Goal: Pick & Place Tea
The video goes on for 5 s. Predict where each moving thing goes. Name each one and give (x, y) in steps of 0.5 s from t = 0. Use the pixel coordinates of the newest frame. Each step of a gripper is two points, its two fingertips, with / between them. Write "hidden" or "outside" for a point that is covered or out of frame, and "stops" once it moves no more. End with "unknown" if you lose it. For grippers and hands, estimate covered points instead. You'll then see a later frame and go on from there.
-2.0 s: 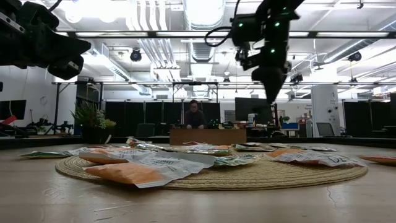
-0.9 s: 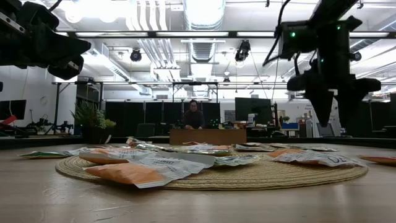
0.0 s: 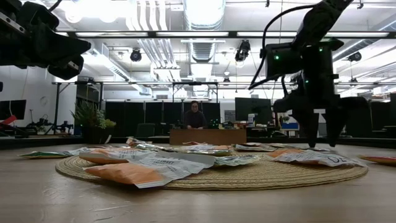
green tea packet: (316, 149) (311, 149) (306, 147) (265, 112) (244, 94) (238, 103) (233, 114) (231, 122) (229, 123) (228, 128) (228, 130)
robot's right gripper: (313, 148)/(331, 147) (309, 153)/(322, 152) (314, 150)/(315, 150) (266, 111)/(266, 111) (250, 90)/(250, 90) (237, 96)/(237, 96) (234, 111)/(234, 111) (232, 119)/(232, 119) (231, 121)/(231, 119) (233, 124)/(233, 120) (234, 120)/(234, 113)

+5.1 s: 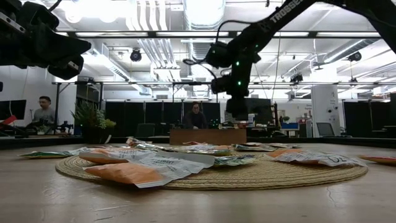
robot's right gripper: (234, 117)/(234, 110) (234, 110)/(235, 105) (244, 113)/(254, 113) (248, 112)/(262, 114) (263, 127)/(281, 127) (265, 142)/(283, 142) (254, 139)/(272, 141) (252, 133)/(270, 134) (252, 125)/(269, 126) (254, 136)/(272, 136) (254, 144)/(272, 144)

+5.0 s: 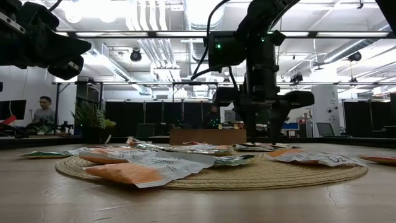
yellow-green tea packet: (255, 148) (256, 148) (256, 147) (248, 134) (242, 109) (236, 93) (232, 95) (230, 106) (230, 114) (231, 119) (231, 126)
robot's right gripper: (254, 144)/(272, 144) (257, 150)/(276, 151) (263, 150)/(268, 150) (256, 133)/(256, 133) (246, 104)/(246, 104) (239, 84)/(239, 84) (230, 96)/(230, 96) (228, 105)/(228, 105) (229, 115)/(229, 115) (229, 117)/(229, 117) (232, 120)/(230, 116)

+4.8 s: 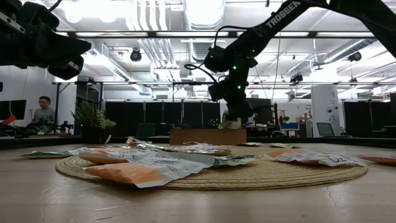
yellow-green tea packet: (231, 121) (231, 126) (231, 126) (231, 126) (231, 127) (231, 127) (231, 129) stops
robot's right gripper: (231, 119)/(231, 117) (231, 116)/(229, 111) (235, 108)/(234, 106) (231, 115)/(231, 115) (230, 126)/(230, 126) (230, 129)/(230, 129) (228, 131)/(228, 131) (230, 135)/(230, 135) (228, 137)/(228, 137) (228, 139)/(228, 139) (227, 135)/(227, 135)

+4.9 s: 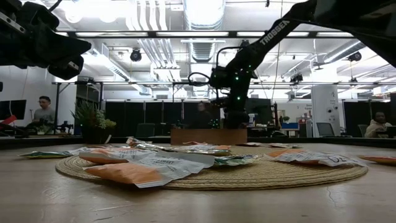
robot's right gripper: (228, 137)/(228, 137) (228, 133)/(228, 133) (229, 133)/(228, 133) (227, 127)/(227, 127) (226, 106)/(226, 106) (211, 85)/(211, 85) (199, 70)/(199, 70) (202, 61)/(198, 64) (211, 80)/(195, 81) (207, 105)/(187, 101) (187, 103)/(167, 99)

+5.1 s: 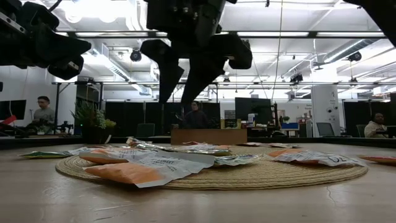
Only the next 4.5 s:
round woven placemat: (212, 167) (212, 167) (212, 167) (210, 166) (203, 165) stops
robot's right gripper: (183, 104)/(164, 100) (195, 134)/(173, 130) (199, 154)/(176, 150) (195, 154)/(187, 153) (192, 154)/(191, 154) (182, 145)/(181, 144) (200, 145)/(189, 142) (193, 137)/(181, 133) (184, 138)/(173, 134) (191, 155)/(181, 152)

